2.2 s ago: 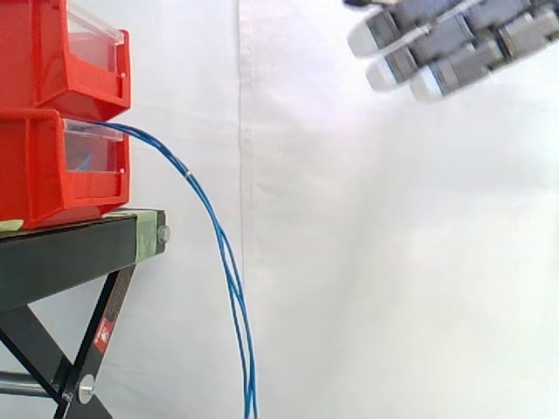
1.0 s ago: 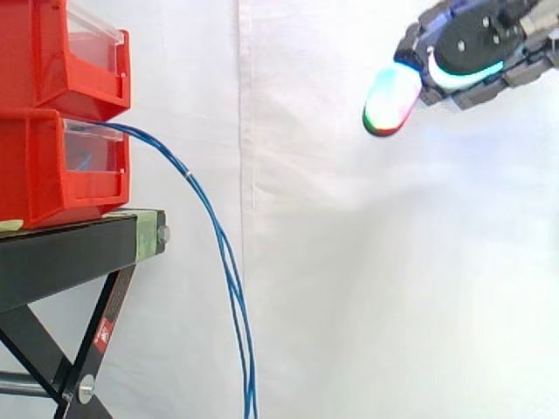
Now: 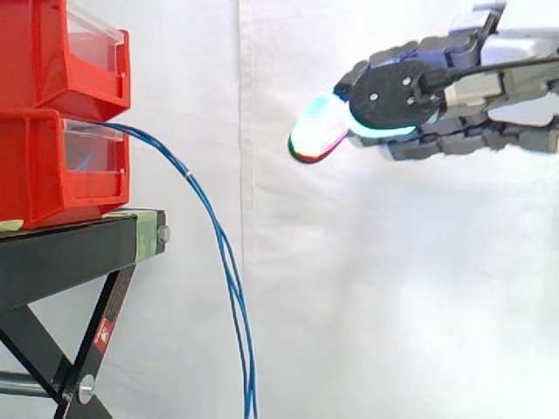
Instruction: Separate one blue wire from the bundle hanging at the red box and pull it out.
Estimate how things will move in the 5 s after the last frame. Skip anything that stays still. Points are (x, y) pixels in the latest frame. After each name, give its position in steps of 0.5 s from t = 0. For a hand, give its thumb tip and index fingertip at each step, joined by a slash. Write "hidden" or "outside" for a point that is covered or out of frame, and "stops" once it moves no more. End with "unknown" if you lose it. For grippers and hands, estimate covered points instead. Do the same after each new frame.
blue wire bundle: (222, 237) (222, 237) (222, 237) (222, 237) (209, 239) (198, 241) (189, 242) (207, 237) (207, 237) (216, 233) (216, 232)
five-fingered robot hand: (366, 116)/(310, 140) (321, 134)/(278, 155) (319, 161)/(286, 178) (248, 147)/(230, 167) (205, 151)/(192, 171) (176, 162)/(166, 183) (167, 182)/(158, 205) (155, 154)/(154, 186) (155, 154)/(158, 188) (154, 152)/(163, 186) (153, 151)/(163, 187)

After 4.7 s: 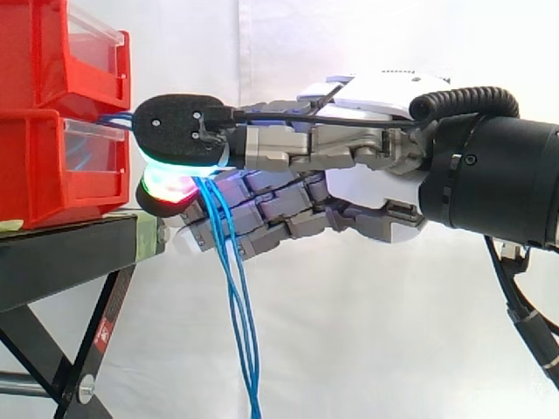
blue wire bundle: (222, 231) (212, 233) (210, 234) (210, 234) (211, 234) (211, 234) (211, 235) (209, 237) (212, 239) (220, 241) (231, 245)
five-fingered robot hand: (153, 151)/(165, 185) (153, 151)/(162, 188) (153, 152)/(162, 189) (153, 153)/(162, 190) (154, 153)/(162, 190) (155, 153)/(162, 190) (161, 161)/(166, 197) (168, 173)/(164, 211) (178, 180)/(167, 222) (184, 186)/(172, 230) (186, 194)/(176, 237)

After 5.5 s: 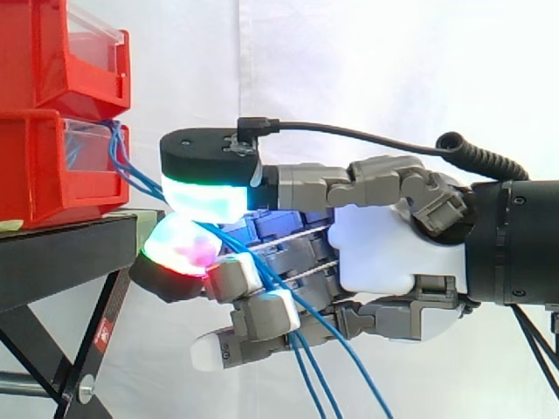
blue wire bundle: (243, 249) (265, 233) (287, 216) (309, 200) (312, 200) (314, 200) (314, 198) (314, 197) (313, 196) (308, 199) (308, 197)
five-fingered robot hand: (188, 202)/(181, 244) (208, 188)/(201, 224) (227, 174)/(221, 205) (247, 160)/(241, 185) (250, 155)/(245, 187) (254, 150)/(249, 190) (255, 152)/(248, 189) (255, 152)/(247, 188) (254, 149)/(247, 187) (254, 161)/(245, 188) (254, 152)/(245, 187)

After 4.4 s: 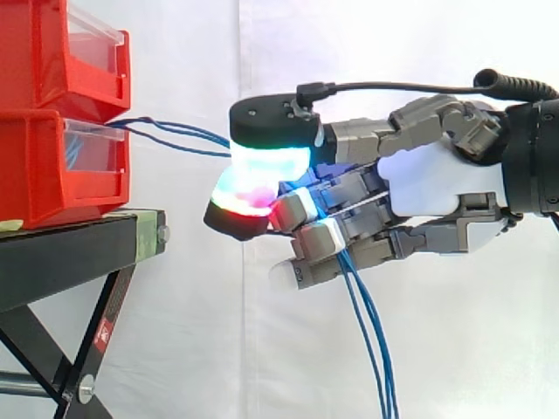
five-fingered robot hand: (254, 163)/(245, 189) (254, 150)/(245, 188) (253, 160)/(244, 186) (251, 160)/(242, 183) (249, 156)/(240, 181) (250, 140)/(239, 181) (250, 148)/(239, 181) (248, 169)/(236, 183) (249, 158)/(236, 182) (250, 147)/(236, 182) (251, 156)/(236, 182)

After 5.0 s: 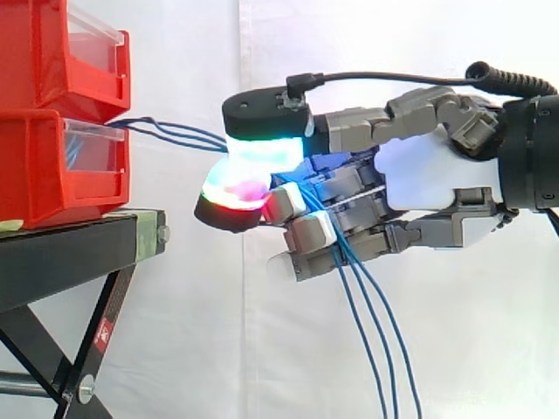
blue wire bundle: (310, 196) (304, 196) (304, 196) (305, 196) (305, 196) (305, 194) (307, 194) (313, 194) (324, 194) (326, 193) (314, 193)
five-fingered robot hand: (251, 156)/(236, 182) (251, 132)/(236, 180) (251, 129)/(236, 180) (251, 127)/(236, 179) (252, 128)/(237, 179) (253, 137)/(235, 177) (251, 138)/(234, 176) (250, 142)/(234, 177) (248, 148)/(233, 177) (249, 151)/(233, 177) (248, 134)/(233, 177)

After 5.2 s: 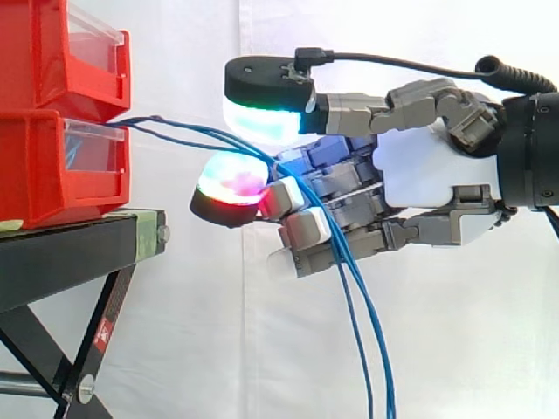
five-fingered robot hand: (247, 124)/(232, 177) (248, 133)/(232, 177) (248, 141)/(232, 177) (249, 154)/(232, 177) (250, 162)/(232, 177) (248, 136)/(231, 177) (249, 132)/(231, 177) (250, 140)/(231, 177) (250, 138)/(231, 177) (250, 137)/(231, 177) (250, 146)/(231, 179)

